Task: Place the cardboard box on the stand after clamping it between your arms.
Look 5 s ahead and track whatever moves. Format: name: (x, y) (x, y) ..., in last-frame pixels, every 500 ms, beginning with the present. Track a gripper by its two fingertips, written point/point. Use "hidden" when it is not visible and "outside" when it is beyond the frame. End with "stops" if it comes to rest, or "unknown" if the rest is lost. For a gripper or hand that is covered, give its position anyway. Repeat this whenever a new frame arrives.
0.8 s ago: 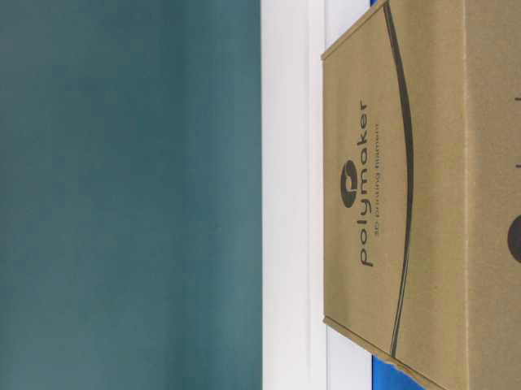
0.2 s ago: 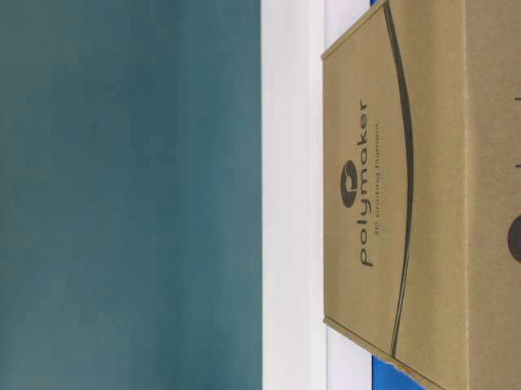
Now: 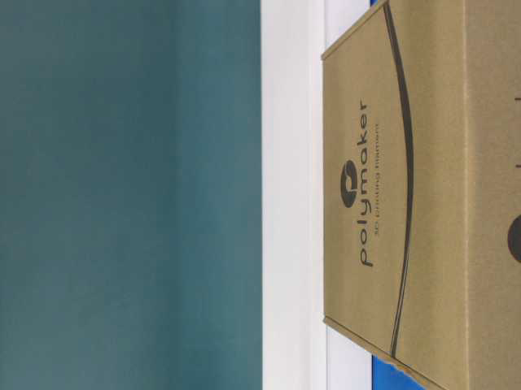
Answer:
brown cardboard box: (440, 192) (440, 192) (440, 192) (440, 192) (439, 193) (414, 195) (277, 192) (118, 188) (169, 191) (207, 187) (222, 183)
left gripper: outside outside outside (411, 351)/(448, 379) (410, 349)/(446, 377) (382, 346)/(414, 377) (247, 351)/(260, 382) (136, 350)/(132, 381) (171, 340)/(176, 367) (204, 328)/(213, 348) (212, 311)/(219, 327)
right gripper: outside outside outside (419, 21)/(452, 2) (419, 28)/(452, 6) (393, 37)/(422, 12) (253, 37)/(266, 9) (131, 34)/(127, 6) (161, 46)/(164, 17) (204, 59)/(214, 35) (232, 65)/(244, 44)

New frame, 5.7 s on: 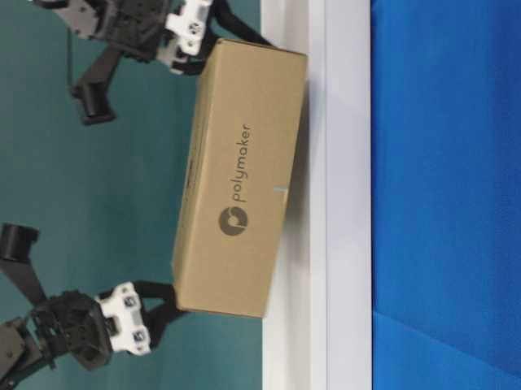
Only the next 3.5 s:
brown cardboard box: (239, 178) (237, 179) (241, 179) (247, 178) (254, 177) (256, 174) (257, 171) (258, 170)
left gripper: (215, 288)/(218, 297) (213, 282)/(217, 293) (220, 281)/(225, 291) (233, 281)/(239, 292) (246, 282)/(252, 293) (236, 302)/(242, 311) (226, 323)/(231, 329) (220, 335)/(225, 340)
right gripper: (264, 71)/(278, 53) (266, 74)/(280, 55) (263, 76)/(275, 59) (257, 77)/(266, 63) (251, 78)/(256, 67) (247, 63)/(254, 55) (244, 47)/(251, 43) (242, 38)/(249, 36)

